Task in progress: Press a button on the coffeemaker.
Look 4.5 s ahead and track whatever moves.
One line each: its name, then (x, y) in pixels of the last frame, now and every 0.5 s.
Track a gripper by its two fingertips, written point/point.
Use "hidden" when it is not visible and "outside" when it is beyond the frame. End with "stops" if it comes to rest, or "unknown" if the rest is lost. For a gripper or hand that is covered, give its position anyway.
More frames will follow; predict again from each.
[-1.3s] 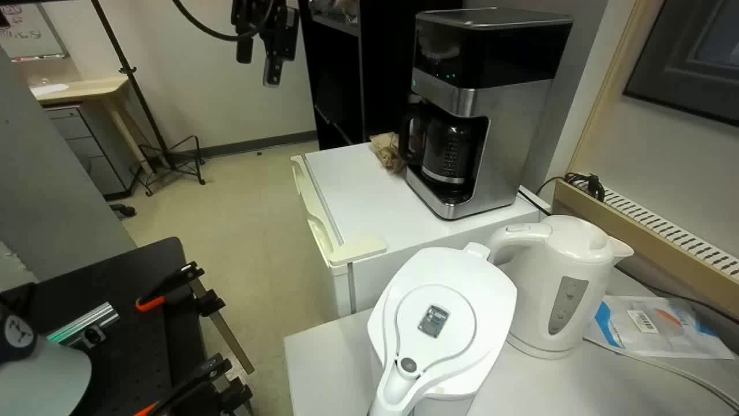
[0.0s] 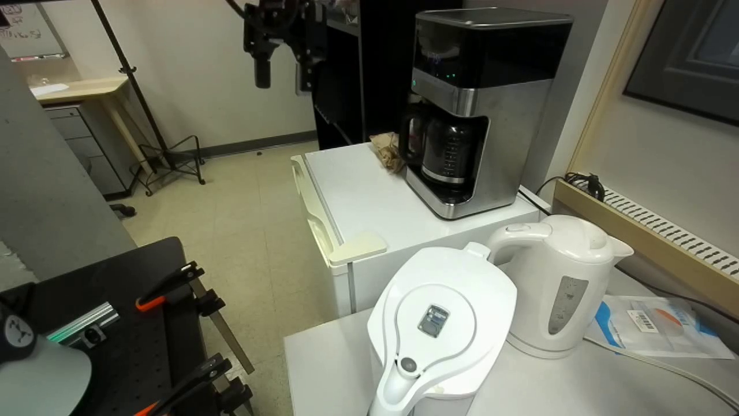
gripper: (304, 97)/(267, 91) (360, 104)/(330, 113) (385, 100)/(383, 101) (408, 88)/(408, 88) (425, 89)/(425, 89) (437, 89)/(436, 90) (442, 90)/(441, 90) (440, 91)/(440, 91) (426, 91)/(426, 92) (403, 84)/(402, 85)

